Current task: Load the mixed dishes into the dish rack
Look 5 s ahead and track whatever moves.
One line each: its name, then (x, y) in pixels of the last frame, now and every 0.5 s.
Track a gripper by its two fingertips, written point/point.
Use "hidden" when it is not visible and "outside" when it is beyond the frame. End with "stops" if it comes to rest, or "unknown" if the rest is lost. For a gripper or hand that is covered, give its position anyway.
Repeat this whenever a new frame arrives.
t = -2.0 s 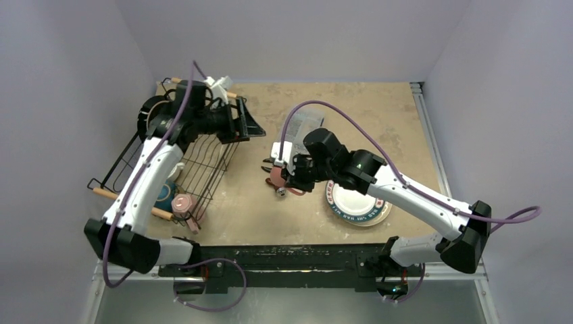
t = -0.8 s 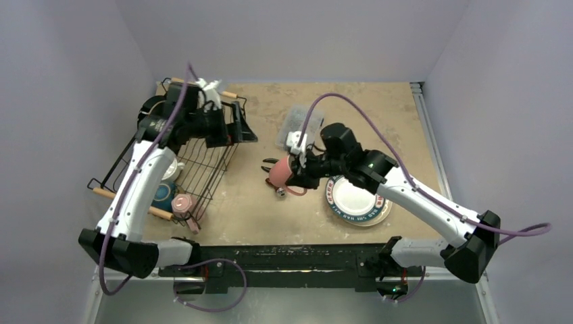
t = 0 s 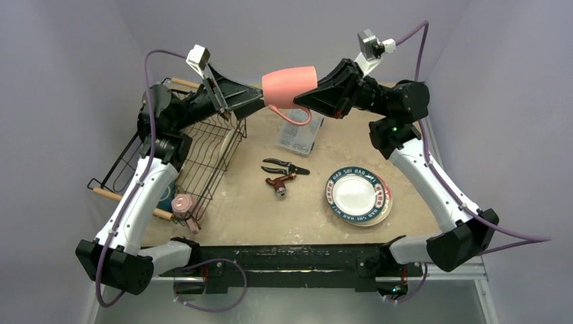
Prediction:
large pink mug: (290, 89) (289, 90) (289, 98) (285, 98) (280, 95) (257, 99) (235, 128) (215, 157) (197, 183) stops
left gripper: (263, 91)/(264, 106) (261, 85)/(261, 103) (260, 89)/(262, 106) (268, 88)/(267, 104) (278, 87)/(272, 99) (263, 89)/(256, 98) (243, 118)/(233, 127) (225, 148)/(211, 158) (209, 173)/(191, 184) (212, 170)/(185, 184) (212, 162)/(188, 172)
right gripper: (294, 100)/(304, 91) (292, 103)/(304, 93) (291, 109)/(303, 101) (286, 107)/(299, 100) (281, 105)/(294, 96) (280, 101)/(298, 92) (291, 110)/(311, 106) (303, 119)/(325, 121) (315, 129)/(339, 136) (338, 153)/(357, 158) (369, 178)/(386, 191)

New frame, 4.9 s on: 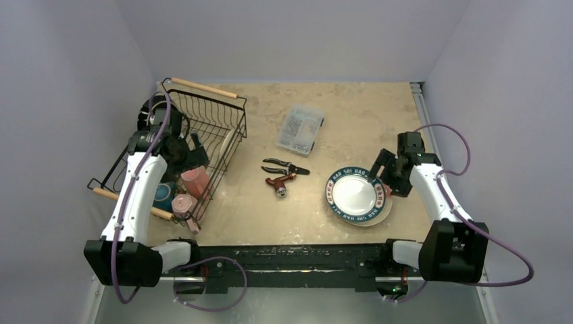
white plate with green rim: (355, 194) (351, 192) (346, 186) (344, 178) (342, 170) (330, 149) (315, 131) (307, 131) (292, 129) (277, 129) (274, 135)
left gripper: (208, 163)/(184, 174) (244, 158)/(220, 163) (267, 154)/(242, 157) (269, 153)/(244, 157) (275, 151)/(253, 157) (282, 145)/(263, 154) (289, 137)/(274, 150) (291, 135)/(277, 147) (279, 137)/(272, 144) (267, 138)/(261, 143) (256, 143)/(246, 151)
right gripper: (370, 177)/(387, 192) (368, 181)/(380, 191) (366, 182)/(374, 189) (369, 179)/(374, 183) (368, 167)/(373, 171) (358, 145)/(363, 149) (344, 125)/(349, 129) (334, 124)/(341, 128) (319, 117)/(344, 125) (297, 141)/(305, 162) (287, 151)/(291, 164)

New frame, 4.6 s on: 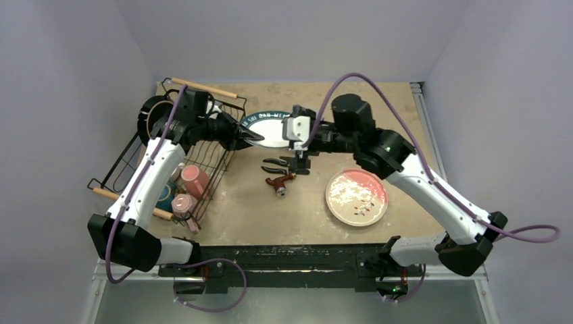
white plate with green rim: (273, 129) (274, 137) (276, 146) (273, 166) (273, 166) (267, 162) hidden (171, 128) (176, 128) (179, 130) (181, 130)
left gripper: (264, 138)/(258, 143) (253, 145)/(241, 153) (241, 152)/(224, 164) (254, 154)/(255, 180) (269, 163)/(267, 177) (262, 157)/(258, 164) (179, 133)/(174, 136) (181, 124)/(175, 123) (187, 125)/(180, 123) stops
right gripper: (291, 148)/(294, 173) (286, 152)/(290, 161) (281, 157)/(287, 149) (285, 172)/(289, 163) (284, 173)/(289, 164) (293, 167)/(291, 150) (310, 140)/(329, 161) (328, 150)/(345, 173) (323, 153)/(340, 174) (321, 151)/(338, 172) (318, 151)/(336, 171)

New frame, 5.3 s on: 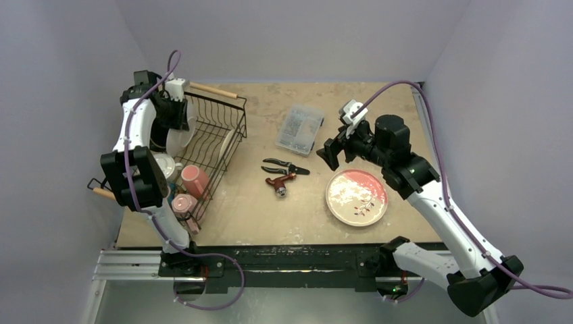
pink and cream plate: (356, 198) (356, 198) (356, 198) (356, 198) (356, 198) (355, 197) (349, 195) (343, 193) stops
left gripper: (187, 129)/(180, 127) (181, 129)/(174, 127) (181, 120)/(168, 122) (182, 110)/(162, 117) (203, 122)/(198, 137) (223, 138)/(209, 161) (239, 145)/(220, 166) (256, 152)/(235, 168) (283, 166)/(265, 176) (310, 181)/(296, 185) (321, 182)/(311, 185)
right gripper: (317, 151)/(334, 170) (314, 150)/(331, 169) (321, 145)/(335, 162) (328, 140)/(339, 155) (363, 156)/(381, 167) (367, 180)/(386, 198) (363, 183)/(381, 200) (359, 180)/(375, 194) (361, 183)/(374, 194) (362, 187)/(373, 194) (363, 189)/(372, 194)

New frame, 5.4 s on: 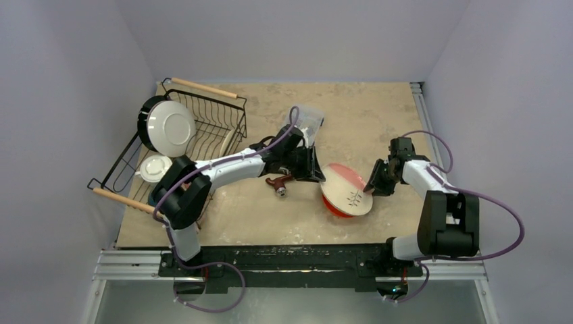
pink and cream plate: (346, 189) (349, 193) (349, 193) (350, 194) (352, 195) (342, 185) (308, 157) (278, 133) (274, 138) (269, 148) (274, 155)
small orange plate: (343, 197) (336, 201) stops
left gripper: (325, 179)/(319, 182) (337, 175)/(328, 178) (332, 180)/(319, 179) (337, 177)/(323, 176) (339, 178)/(328, 177) (325, 170)/(318, 171) (286, 149)/(278, 153) (252, 132)/(244, 138) (251, 137)/(244, 143) (246, 144)/(239, 152) (239, 129)/(219, 145)
right gripper: (364, 190)/(372, 194) (361, 190)/(368, 193) (360, 185)/(373, 193) (359, 186)/(372, 193) (359, 185)/(372, 192) (351, 177)/(364, 178) (326, 161)/(342, 142) (302, 150)/(319, 114) (278, 171)/(293, 130) (271, 169)/(280, 149) (279, 165)/(282, 154)

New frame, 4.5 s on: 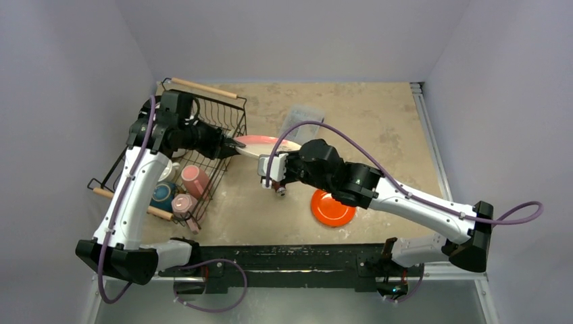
pink and cream plate: (269, 149) (274, 156) (278, 168) (272, 165) (253, 160) (173, 129) (181, 121) (192, 126) (193, 130) (193, 133) (186, 133)
left gripper: (245, 145)/(239, 152) (238, 127)/(218, 144) (254, 132)/(263, 163) (257, 144)/(262, 164) (252, 150)/(255, 160) (180, 124)/(175, 123) (189, 114)/(181, 112) (197, 118)/(190, 118) (197, 123)/(190, 123) (197, 123)/(190, 123) (185, 119)/(177, 119)
right gripper: (271, 168)/(279, 150) (279, 165)/(282, 155) (289, 173)/(296, 161) (286, 172)/(290, 151) (281, 166)/(288, 133) (316, 139)/(332, 162) (322, 147)/(337, 170) (320, 145)/(332, 168) (318, 141)/(331, 165) (316, 139)/(330, 164) (315, 137)/(328, 162)

